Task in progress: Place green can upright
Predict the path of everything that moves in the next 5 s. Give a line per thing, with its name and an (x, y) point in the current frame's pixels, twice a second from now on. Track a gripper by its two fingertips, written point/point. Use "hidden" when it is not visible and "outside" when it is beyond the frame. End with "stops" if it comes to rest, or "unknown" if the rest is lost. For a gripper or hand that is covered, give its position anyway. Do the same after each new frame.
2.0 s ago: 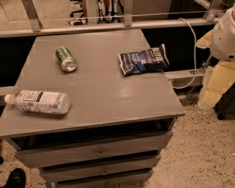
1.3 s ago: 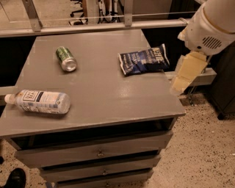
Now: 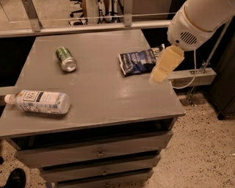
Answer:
robot gripper: (153, 83)/(169, 34) (126, 77)/(145, 33) (103, 69)/(124, 30) (83, 61)/(108, 27) (73, 57)/(98, 26) (63, 53)/(89, 27) (52, 52)/(85, 33) (45, 54)/(84, 38) (45, 58)/(82, 41) (45, 61)/(80, 45) (55, 64)/(75, 52)

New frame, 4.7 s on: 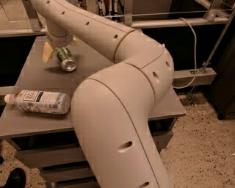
green soda can: (66, 59) (66, 59) (68, 56) (69, 52) (72, 48) (72, 44) (74, 42) (77, 39) (76, 41) (78, 47) (81, 58)
robot gripper: (46, 62)/(79, 46) (57, 64)/(74, 52) (59, 60)/(75, 49) (59, 54)/(75, 43) (57, 46)/(73, 37) (56, 42)/(71, 31) (59, 39)/(74, 27) (61, 36)/(77, 24) (61, 38)/(77, 25) (63, 44)/(79, 31) (68, 57)/(82, 41)

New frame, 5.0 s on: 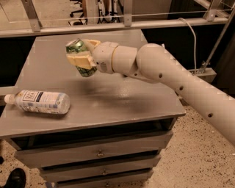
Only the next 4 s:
green soda can: (81, 58) (85, 64) (90, 68) (95, 72) (99, 76) (106, 78) (111, 80) stops
robot gripper: (68, 57)/(82, 41) (72, 63)/(85, 47) (77, 68)/(90, 52) (82, 71)/(95, 56) (88, 75)/(100, 60) (95, 77)/(109, 63) (102, 82)/(117, 68) (110, 85)/(127, 60) (117, 88)/(136, 53)

